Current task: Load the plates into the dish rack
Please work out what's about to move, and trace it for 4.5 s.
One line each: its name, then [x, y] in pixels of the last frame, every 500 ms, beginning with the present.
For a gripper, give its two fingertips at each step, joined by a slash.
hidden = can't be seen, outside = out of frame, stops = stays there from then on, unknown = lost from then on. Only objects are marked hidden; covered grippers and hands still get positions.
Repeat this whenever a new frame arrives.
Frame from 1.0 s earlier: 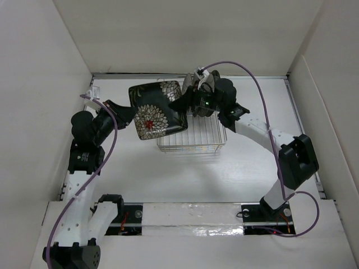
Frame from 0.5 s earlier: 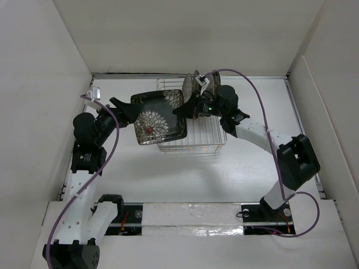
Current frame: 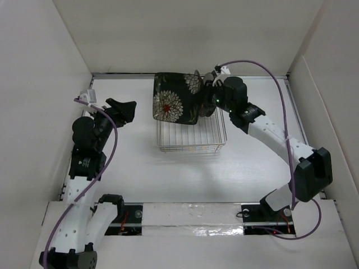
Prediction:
black square floral plate: [178, 98] [180, 84] [173, 82] [174, 78] [169, 88] [172, 90] [174, 92] stops
robot's left gripper: [121, 105]/[134, 101] [140, 121]/[152, 120] [145, 125]/[159, 127] [145, 126]/[159, 128] [145, 126]/[159, 128] [145, 126]/[158, 128] [145, 126]/[158, 128] [140, 125]/[153, 124] [130, 122]/[147, 120] [119, 119]/[136, 115]
robot's right gripper: [190, 97]/[191, 97] [199, 66]/[200, 66] [188, 76]/[189, 76] [186, 73]/[187, 73] [180, 84]/[181, 84] [180, 89]/[181, 89] [173, 102]/[178, 103] [171, 102]/[183, 105] [176, 95]/[196, 98] [255, 102]/[274, 110]

